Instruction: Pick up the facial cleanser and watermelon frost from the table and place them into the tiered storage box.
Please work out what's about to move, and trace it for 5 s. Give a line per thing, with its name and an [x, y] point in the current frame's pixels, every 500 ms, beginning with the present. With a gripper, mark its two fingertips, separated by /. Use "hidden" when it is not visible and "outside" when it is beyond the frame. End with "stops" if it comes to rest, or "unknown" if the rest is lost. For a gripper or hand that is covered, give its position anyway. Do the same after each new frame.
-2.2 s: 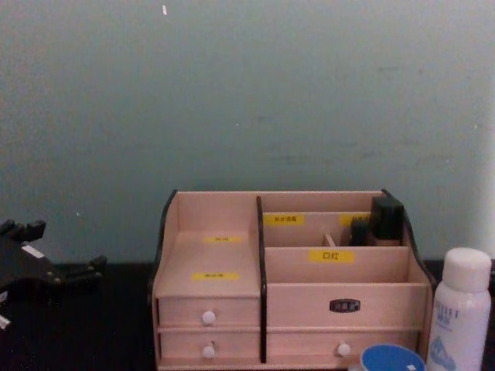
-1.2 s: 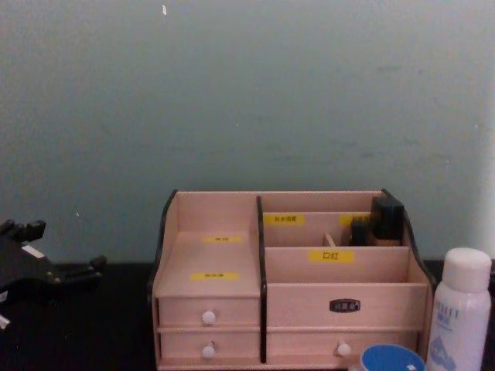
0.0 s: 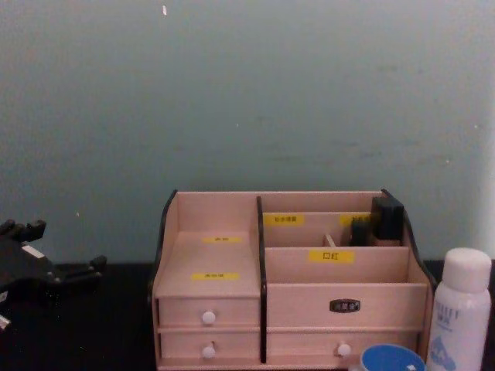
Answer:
white spray bottle: [459, 322] [459, 322] [459, 322] [459, 322] [459, 322] [459, 322] [460, 322] [461, 320] [452, 294] [425, 234] [394, 183]
robot's right gripper: outside outside [491, 360]/outside [451, 342]/outside [436, 329]/[493, 302] [425, 324]/[481, 299] [424, 324]/[478, 300] [434, 318]/[468, 303] [451, 305]/[485, 289] [441, 205]/[474, 194] [363, 162]/[394, 153]

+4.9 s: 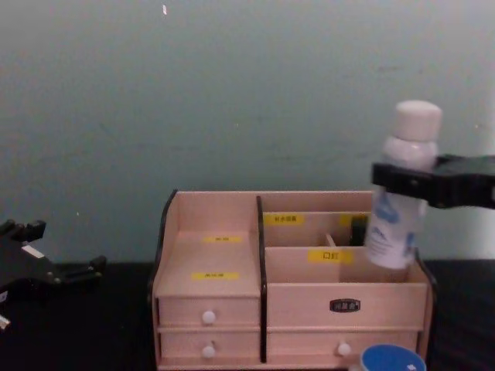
white spray bottle: [403, 185] [360, 175] [316, 165] [312, 177] [309, 184] [309, 206] [309, 212] [309, 218] stops
robot's right gripper: [378, 171]/[409, 162] [317, 152]/[347, 145] [296, 154]/[326, 148] [292, 165]/[321, 159] [289, 175]/[319, 169] [290, 197]/[319, 190] [292, 203]/[320, 196] [285, 205]/[329, 194] [285, 193]/[333, 181] [319, 192]/[368, 176] [370, 288]/[415, 257]

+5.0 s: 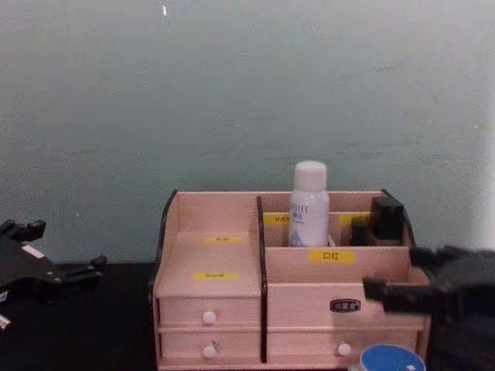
clear jar with blue lid: [390, 367] [390, 367] [390, 367] [390, 367] [390, 367] [390, 367] [390, 367] [373, 338] [345, 289] [317, 240] [275, 225]
robot's right gripper: [370, 288]/[415, 257] [391, 354]/[431, 312] outside/[431, 338] outside/[427, 349] outside/[418, 352] outside/[416, 351] outside/[410, 356] outside/[410, 349] [370, 304]/[398, 278] [314, 232]/[346, 213] [244, 189]/[279, 176]

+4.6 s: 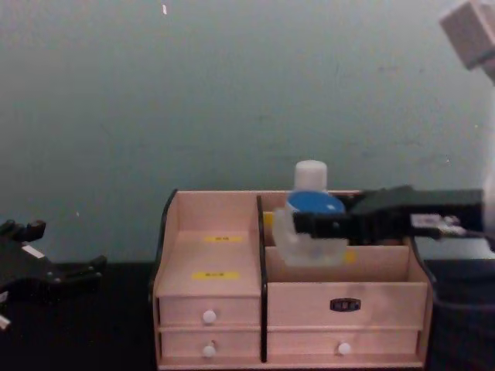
clear jar with blue lid: [311, 230] [266, 224] [222, 218] [224, 233] [223, 237] stops
robot's right gripper: [300, 220]/[332, 202] [235, 187]/[270, 174] [207, 208]/[243, 196] [208, 225]/[243, 212] [205, 225]/[247, 210] [201, 226]/[250, 209] [218, 168]/[269, 159] [322, 116]/[373, 116] [433, 162]/[489, 163] [465, 219]/outside [466, 277]/outside

